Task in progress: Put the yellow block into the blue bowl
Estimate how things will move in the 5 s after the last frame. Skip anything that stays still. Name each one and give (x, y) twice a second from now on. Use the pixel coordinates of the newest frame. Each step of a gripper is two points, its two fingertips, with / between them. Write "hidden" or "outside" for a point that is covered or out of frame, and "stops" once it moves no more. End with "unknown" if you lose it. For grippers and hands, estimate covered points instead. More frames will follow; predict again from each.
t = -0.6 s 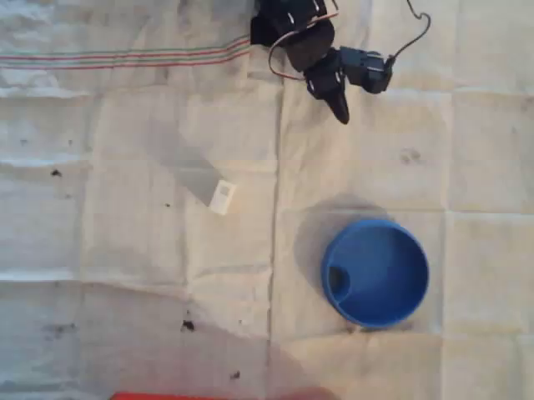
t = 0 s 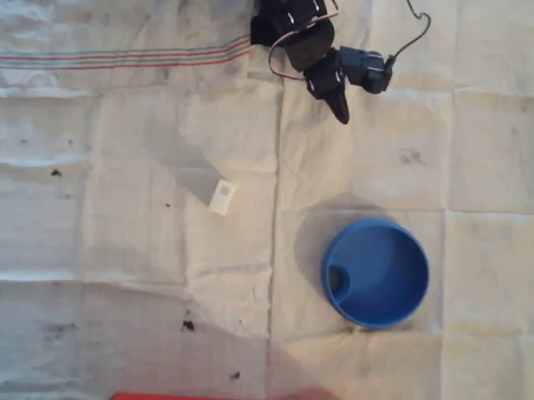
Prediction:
gripper: (347, 121)/(347, 121) (347, 121)/(347, 121) (347, 121)/(347, 121) (366, 123)/(366, 123) (360, 143)/(361, 143) (311, 179)/(311, 179) (255, 165)/(269, 166) (222, 141)/(254, 151) (216, 148)/(246, 158) (212, 165)/(241, 175) (208, 179)/(237, 189)

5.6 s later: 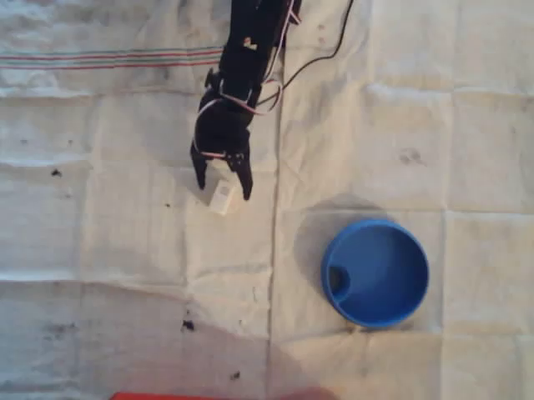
small yellow and white box: (223, 198) (211, 193) (214, 193) (272, 196) (319, 232) (366, 268) (390, 272) (367, 279) (362, 280) (364, 278) (365, 277)
gripper: (205, 191)/(234, 201) (204, 197)/(212, 200) (208, 202)/(214, 204) (266, 201)/(273, 202) (329, 229)/(336, 228) (362, 275)/(368, 273) (388, 279)/(396, 277) (388, 280)/(415, 272) (373, 228)/(374, 228) (312, 152)/(312, 152) (287, 143)/(287, 143)

